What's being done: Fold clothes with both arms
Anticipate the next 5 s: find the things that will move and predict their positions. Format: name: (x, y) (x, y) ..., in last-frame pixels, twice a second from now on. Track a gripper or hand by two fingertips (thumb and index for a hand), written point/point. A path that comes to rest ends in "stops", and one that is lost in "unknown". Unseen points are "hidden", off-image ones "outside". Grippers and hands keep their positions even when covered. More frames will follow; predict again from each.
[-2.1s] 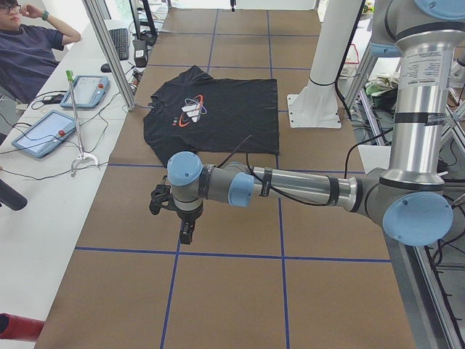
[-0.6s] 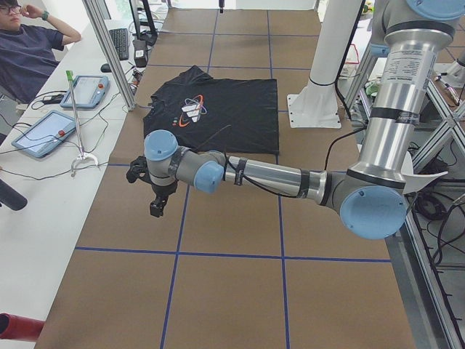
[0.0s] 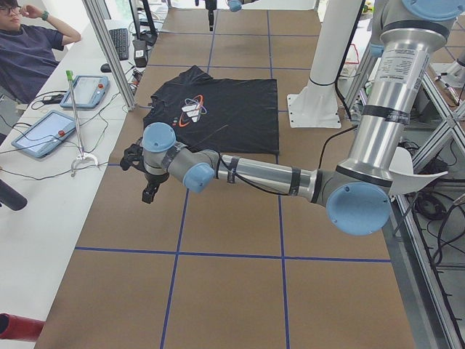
robot's left gripper: (151, 199)/(162, 179) (145, 187)/(156, 167) (145, 186)/(155, 166) (146, 185)/(156, 165) stops
robot's right gripper: (212, 29)/(212, 24) (199, 48)/(198, 42) (196, 64)/(196, 58) (197, 67)/(197, 61) stops

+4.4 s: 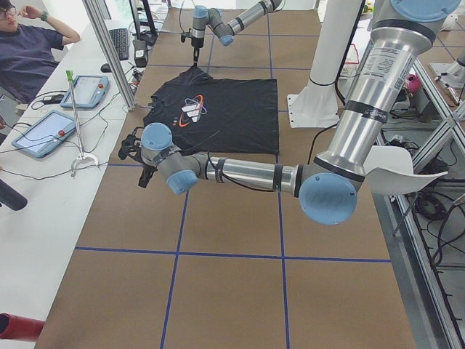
human hand on the left: (2, 122)/(4, 128) (3, 123)/(5, 129) (4, 124)/(6, 130) (4, 124)/(7, 132) (10, 122)/(10, 130) (12, 121)/(11, 130) (13, 121)/(12, 129) stops
robot's left gripper: (146, 182)/(156, 162) (146, 182)/(156, 163) (146, 183)/(156, 163) (147, 184)/(157, 164) (147, 185)/(157, 165) (147, 185)/(157, 165) (147, 184)/(156, 164) (148, 173)/(156, 154) (159, 164)/(163, 146) (159, 166)/(163, 150) (163, 165)/(167, 152)
robot's right gripper: (196, 64)/(196, 64) (196, 63)/(196, 63) (188, 79)/(188, 79) (180, 86)/(180, 85) (177, 88)/(177, 88) (178, 92)/(178, 92) (176, 94)/(177, 91) (173, 84)/(177, 77) (182, 72)/(185, 67) stops

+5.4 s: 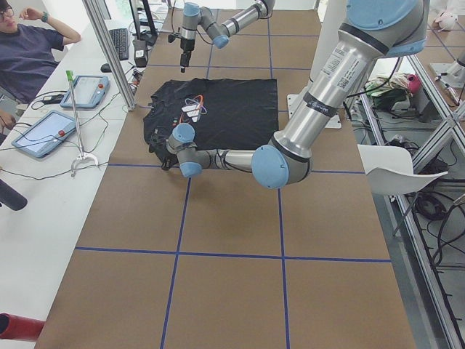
robot's left gripper: (164, 166)/(167, 153) (164, 163)/(166, 156) (164, 157)/(164, 156) (169, 141)/(169, 140) (171, 125)/(171, 125) (168, 117)/(168, 117) (170, 112)/(169, 112) (167, 111)/(167, 111) (169, 111)/(167, 107) (182, 111)/(176, 95) (196, 117)/(191, 100)
robot's right gripper: (184, 71)/(187, 66) (184, 71)/(188, 66) (184, 71)/(188, 66) (185, 71)/(188, 66) (185, 71)/(189, 66) (185, 71)/(189, 66) (186, 71)/(189, 65) (186, 71)/(190, 65) (187, 70)/(190, 65) (197, 65)/(200, 60) (219, 57)/(222, 54)

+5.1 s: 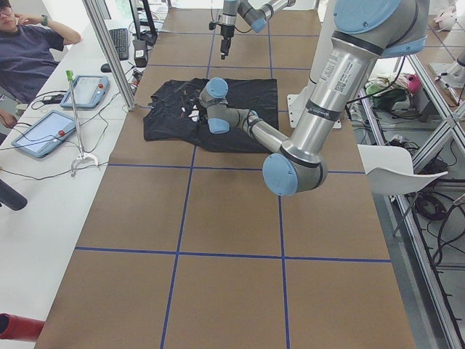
robot's left gripper: (200, 120)/(196, 103) (215, 124)/(213, 106) (217, 123)/(215, 104) (217, 122)/(215, 103) (217, 123)/(216, 104) (217, 124)/(215, 105) (217, 125)/(216, 107) (236, 137)/(234, 119) (262, 147)/(258, 130) (275, 151)/(270, 135) (277, 153)/(272, 138)
robot's right gripper: (224, 58)/(227, 54) (252, 67)/(254, 63) (271, 77)/(271, 71) (275, 82)/(275, 76) (275, 82)/(275, 77) (275, 81)/(275, 79) (276, 79)/(276, 79) (277, 76)/(277, 76) stops

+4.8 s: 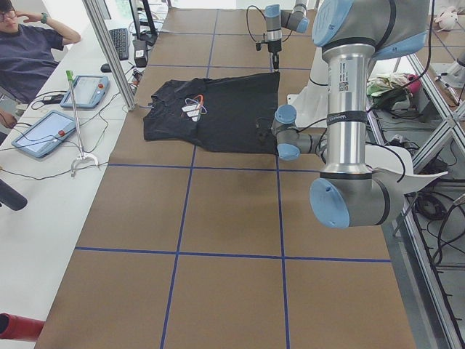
black printed T-shirt: (214, 113) (214, 113) (214, 113) (214, 113) (214, 113) (214, 113) (214, 112) (219, 110) (231, 105) (238, 104) (239, 106)
robot's left gripper: (276, 152)/(272, 138) (277, 153)/(272, 139) (278, 153)/(273, 140) (279, 154)/(275, 141) (279, 154)/(275, 142) (279, 154)/(275, 144) (278, 148)/(277, 145) (278, 138)/(278, 138) (292, 118)/(292, 117) (313, 106)/(313, 105) (315, 101)/(315, 101)
robot's right gripper: (278, 74)/(278, 74) (278, 73)/(278, 73) (277, 73)/(277, 73) (277, 73)/(277, 73) (277, 73)/(277, 73) (277, 73)/(277, 73) (277, 73)/(277, 73) (280, 71)/(280, 71) (290, 60)/(290, 60) (297, 48)/(297, 48) (291, 45)/(291, 45)

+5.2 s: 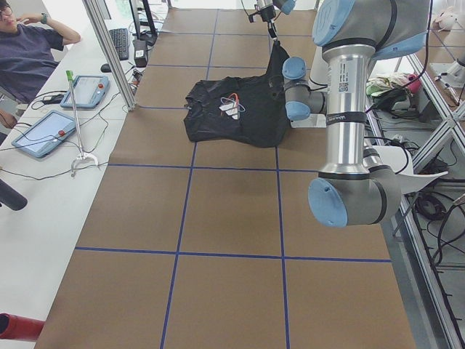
black printed T-shirt: (240, 107) (235, 107) (231, 108) (228, 108) (226, 108) (224, 108) (223, 108) (222, 108) stops
robot's left gripper: (300, 104)/(300, 104) (267, 107)/(267, 106) (244, 116)/(244, 116) (233, 124)/(233, 124) (229, 124)/(229, 124) (221, 119)/(221, 119) (214, 122)/(213, 121) (206, 128)/(206, 127) (198, 131)/(197, 131) (193, 135)/(193, 135) (192, 136)/(192, 135)
robot's right gripper: (280, 43)/(280, 43) (259, 45)/(259, 44) (237, 49)/(237, 49) (223, 52)/(223, 52) (220, 52)/(221, 52) (218, 53)/(219, 53) (211, 59)/(211, 59) (206, 60)/(206, 60) (203, 61)/(204, 60) stops

